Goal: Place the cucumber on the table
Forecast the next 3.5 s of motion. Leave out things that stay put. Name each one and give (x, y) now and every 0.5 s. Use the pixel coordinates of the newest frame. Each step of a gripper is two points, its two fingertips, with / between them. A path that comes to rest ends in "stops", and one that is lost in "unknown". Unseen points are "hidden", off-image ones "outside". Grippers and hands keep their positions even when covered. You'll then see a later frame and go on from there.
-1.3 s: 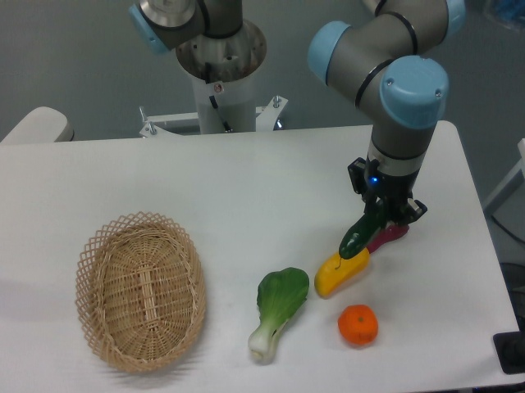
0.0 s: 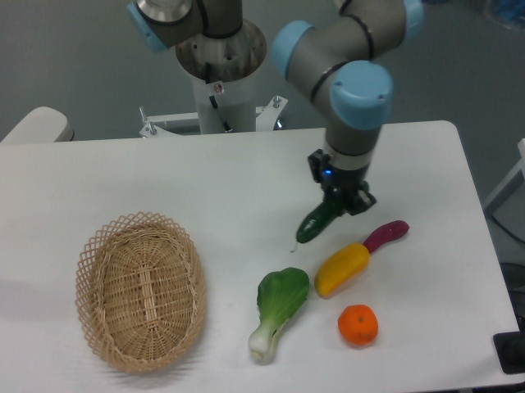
green cucumber: (330, 211) (286, 212) (255, 213) (246, 216) stops
gripper: (342, 208)/(334, 200) (288, 209)/(281, 203) (260, 211)/(254, 205) (253, 214)/(247, 207) (264, 227)/(240, 198) (279, 240)/(249, 212) (353, 237)/(313, 209) (433, 221)/(395, 188)

